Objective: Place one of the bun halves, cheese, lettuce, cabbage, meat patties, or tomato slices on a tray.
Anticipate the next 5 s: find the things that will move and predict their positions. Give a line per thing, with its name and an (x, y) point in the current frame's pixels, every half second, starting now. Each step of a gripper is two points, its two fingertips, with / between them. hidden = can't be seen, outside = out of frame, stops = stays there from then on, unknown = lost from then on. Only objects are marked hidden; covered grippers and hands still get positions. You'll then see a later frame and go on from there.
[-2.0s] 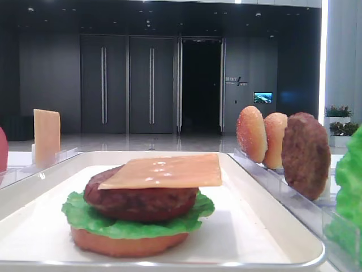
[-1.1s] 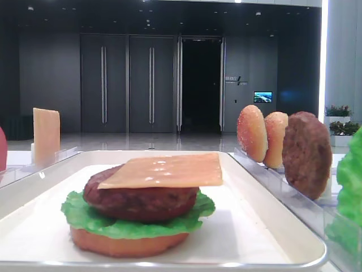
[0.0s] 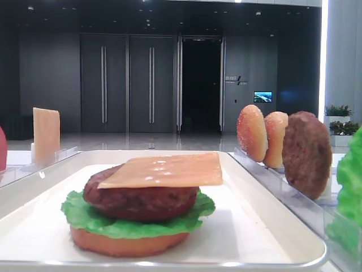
robot's right gripper: outside (353, 41)/outside (331, 66)/(360, 69) (315, 67)/(346, 70) (244, 61)/(274, 67) (219, 80)/(250, 87) (226, 86)/(257, 91) (226, 98)/(257, 102) (226, 108)/(256, 112) (224, 117)/(255, 121) (222, 126)/(253, 130)

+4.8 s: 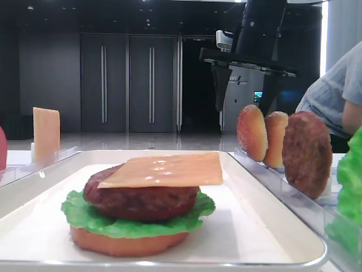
sesame top bun half: (252, 134) (252, 133) (251, 133) (243, 112) (240, 93) (249, 59) (251, 33) (204, 25) (147, 29) (116, 57) (109, 91)
robot's right gripper: (222, 119)/(253, 124) (229, 127)/(252, 130) (239, 128)/(252, 129) (233, 111)/(246, 113) (224, 82)/(237, 85) (232, 55)/(247, 59) (241, 18)/(258, 27) outside/(215, 17) (148, 3)/(166, 26) (118, 37)/(135, 60) (106, 71)/(123, 93)

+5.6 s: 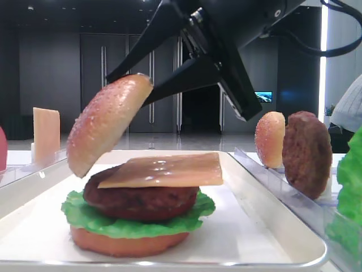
sesame top bun half: (109, 124) (112, 128) (113, 130) (113, 130) (115, 132) (118, 134) (122, 137) (126, 143) (132, 149) (136, 155) (136, 155)
robot's right gripper: (109, 97)/(125, 117) (112, 101)/(128, 121) (113, 102)/(130, 123) (113, 103)/(132, 125) (112, 102)/(133, 127) (111, 101)/(134, 128) (112, 102)/(138, 132) (122, 116)/(158, 151) (130, 116)/(169, 148) (155, 112)/(194, 137) (180, 84)/(216, 100)

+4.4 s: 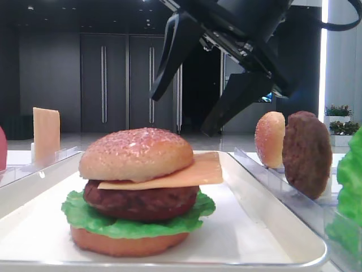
robot's right gripper: (153, 115)/(193, 140) (175, 87)/(211, 104) (216, 65)/(251, 75) (319, 79)/(354, 83) (359, 81)/outside outside outside outside stops

